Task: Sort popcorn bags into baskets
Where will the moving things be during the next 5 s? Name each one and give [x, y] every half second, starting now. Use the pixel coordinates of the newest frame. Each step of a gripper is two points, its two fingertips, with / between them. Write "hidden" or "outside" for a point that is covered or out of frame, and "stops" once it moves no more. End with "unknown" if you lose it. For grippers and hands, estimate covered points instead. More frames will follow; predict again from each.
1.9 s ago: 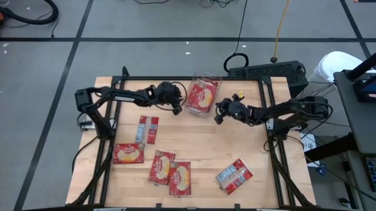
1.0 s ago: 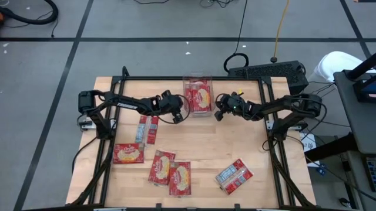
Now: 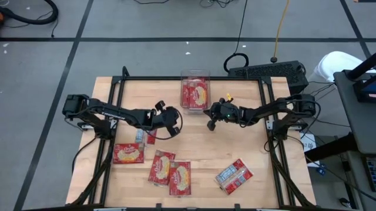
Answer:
red popcorn bag: [234, 176] [234, 177] [233, 177] [232, 176] [224, 169] [218, 162] [214, 155] [212, 151] stops
robot's left gripper: [177, 113]/[179, 116] [181, 130]/[182, 133] [189, 149]/[190, 153] [193, 157]/[194, 161] [194, 153]/[195, 157] [197, 150]/[197, 155] [198, 148]/[197, 162] [201, 148]/[201, 159] [198, 147]/[198, 155] [201, 144]/[201, 149] [199, 144]/[199, 147]
robot's right gripper: [203, 110]/[203, 110] [201, 130]/[201, 130] [222, 173]/[222, 170] [241, 192]/[239, 183] [233, 183]/[231, 177] [222, 169]/[222, 169] [215, 153]/[215, 153] [214, 152]/[214, 152] [230, 161]/[229, 156] [229, 158]/[226, 151] [221, 156]/[218, 151]

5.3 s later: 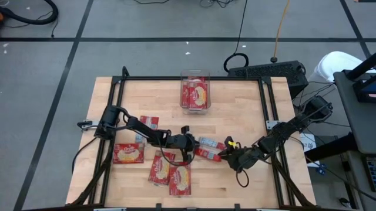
red popcorn bag: [210, 149] [208, 146] [205, 143] [203, 140] [204, 136] [204, 130] [202, 106] [202, 84] [201, 84] [198, 88] [198, 92]
robot's left gripper: [199, 144]/[199, 146] [198, 143]/[198, 146] [201, 139]/[200, 153] [200, 133]/[199, 142] [198, 129]/[198, 133] [198, 132]/[198, 133] [196, 107]/[196, 108] [198, 84]/[198, 85] [195, 85]/[196, 85] [192, 87]/[193, 87] [192, 89]/[195, 89]
robot's right gripper: [218, 156]/[217, 153] [215, 154]/[215, 154] [212, 146]/[212, 146] [211, 142]/[211, 142] [210, 135]/[210, 135] [213, 127]/[214, 125] [222, 117]/[224, 113] [224, 120]/[226, 117] stops

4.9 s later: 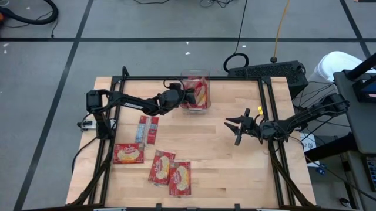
robot's left gripper: [193, 88]/[195, 89] [193, 91]/[195, 93] [193, 90]/[193, 90] [192, 89]/[192, 90] [191, 97]/[194, 99] [186, 88]/[188, 90] [186, 94]/[186, 94] [189, 100]/[190, 100] [180, 94]/[180, 94] [171, 118]/[172, 119] [165, 124]/[165, 125]
robot's right gripper: [224, 123]/[226, 119] [224, 123]/[226, 119] [224, 123]/[226, 119] [224, 123]/[226, 119] [224, 123]/[226, 119] [224, 123]/[225, 120] [224, 123]/[225, 120] [224, 123]/[225, 120] [220, 123]/[221, 121] [207, 115]/[207, 115] [206, 109]/[206, 109]

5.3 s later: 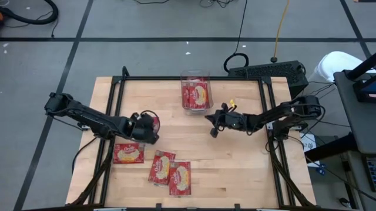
red popcorn bag: [129, 154] [129, 154] [129, 154] [128, 154] [133, 155] [152, 149] [173, 126] [186, 112] [194, 109] [198, 113] [197, 117]
robot's left gripper: [154, 125]/[155, 126] [136, 131]/[143, 136] [131, 142]/[136, 150] [124, 142]/[127, 151] [133, 148]/[133, 149] [149, 141]/[149, 142] [166, 119]/[166, 119] [179, 105]/[180, 106] [186, 104]/[186, 104] [191, 110]/[192, 113] [182, 107]/[184, 116]
robot's right gripper: [204, 116]/[204, 116] [205, 130]/[205, 130] [205, 132]/[205, 132] [205, 133]/[205, 133] [205, 134]/[205, 134] [205, 132]/[205, 132] [202, 131]/[202, 131] [200, 129]/[203, 123] [198, 117]/[201, 109] [199, 113]/[199, 112] [198, 118]/[198, 118]

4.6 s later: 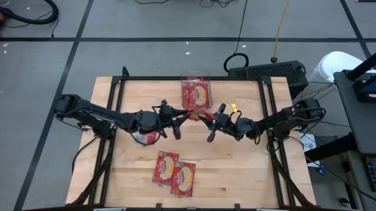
red popcorn bag: [199, 114] [196, 118] [196, 115] [195, 111] [195, 87] [196, 89] [194, 94] stops
robot's left gripper: [189, 111]/[191, 115] [184, 109]/[186, 118] [194, 114]/[194, 121] [193, 110]/[193, 111] [188, 86]/[189, 87] [193, 87]/[193, 88] [193, 89]/[194, 90] [187, 89]/[191, 92] [178, 93]/[181, 97] [172, 121]/[174, 126] [171, 140]/[172, 146]
robot's right gripper: [199, 114]/[199, 113] [198, 120]/[198, 119] [199, 122]/[199, 122] [201, 114]/[201, 112] [212, 104]/[215, 99] [214, 117]/[217, 112] [215, 119]/[217, 113] [214, 119]/[217, 114] [215, 124]/[217, 119] [208, 143]/[209, 137] [193, 176]/[193, 167]

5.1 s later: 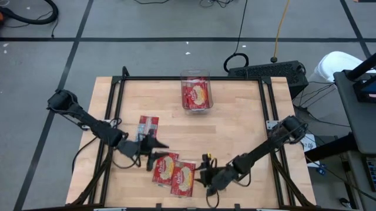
red popcorn bag: [183, 179] [182, 177] [182, 176] [181, 174] [180, 172] [179, 171] [180, 171] [180, 171] [181, 170] [181, 166] [182, 164]
robot's left gripper: [170, 147]/[170, 154] [169, 164]/[168, 170] [170, 162]/[169, 168] [170, 158]/[170, 165] [166, 155]/[167, 161] [167, 158]/[166, 164] [171, 164]/[168, 167] [172, 164]/[168, 166] [175, 165]/[171, 167] [176, 166]/[173, 168] [177, 166]/[176, 166]
robot's right gripper: [194, 179]/[193, 170] [194, 187]/[191, 182] [193, 183]/[189, 180] [188, 178]/[188, 178] [186, 177]/[186, 177] [187, 176]/[187, 176] [188, 178]/[188, 178] [187, 176]/[187, 176] [191, 175]/[190, 174] [188, 169]/[188, 169] [188, 170]/[188, 169]

